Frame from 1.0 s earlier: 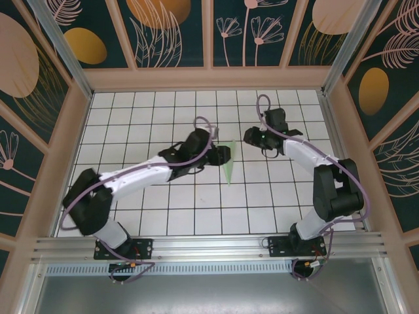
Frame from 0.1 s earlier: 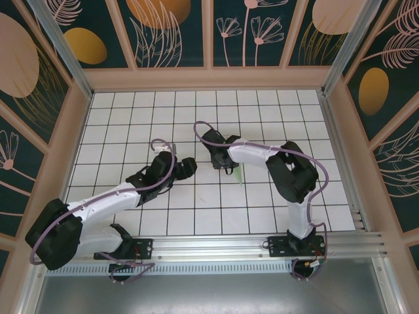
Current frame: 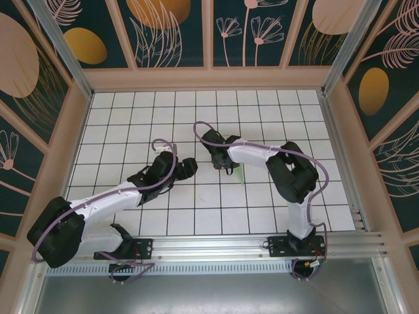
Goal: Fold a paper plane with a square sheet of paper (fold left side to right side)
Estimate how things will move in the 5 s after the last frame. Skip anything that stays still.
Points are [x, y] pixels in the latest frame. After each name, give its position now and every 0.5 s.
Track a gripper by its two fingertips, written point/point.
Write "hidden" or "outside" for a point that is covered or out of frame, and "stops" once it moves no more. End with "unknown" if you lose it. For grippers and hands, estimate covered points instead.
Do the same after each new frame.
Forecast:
green folded paper: [234, 161] [234, 161] [234, 161] [239, 153] [244, 146] [243, 146] [243, 146] [243, 147] [241, 148] [238, 151] [234, 154]
robot's right gripper: [222, 163]/[230, 162] [227, 160]/[235, 158] [232, 162]/[239, 160] [238, 158]/[239, 157] [242, 144]/[242, 144] [240, 145]/[243, 145] [240, 145]/[246, 145] [241, 151]/[247, 152] [242, 154]/[244, 155] [235, 161]/[236, 161] [234, 161]/[236, 162]

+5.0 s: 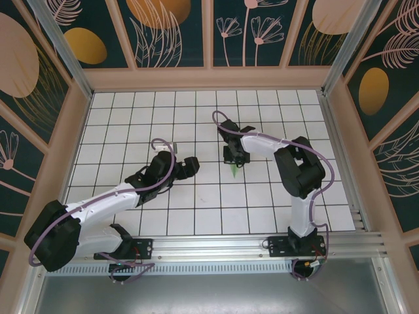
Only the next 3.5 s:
robot's left gripper: [178, 165]/[195, 161] [177, 166]/[195, 162] [176, 166]/[194, 162] [171, 159]/[192, 155] [123, 143]/[147, 133] [96, 162]/[120, 151] [106, 156]/[130, 149] [104, 145]/[128, 138]
robot's right gripper: [234, 161]/[236, 162] [231, 162]/[233, 162] [231, 162]/[234, 162] [232, 150]/[239, 150] [278, 129]/[298, 134] [298, 147]/[318, 158] [284, 144]/[306, 149] [284, 141]/[306, 145]

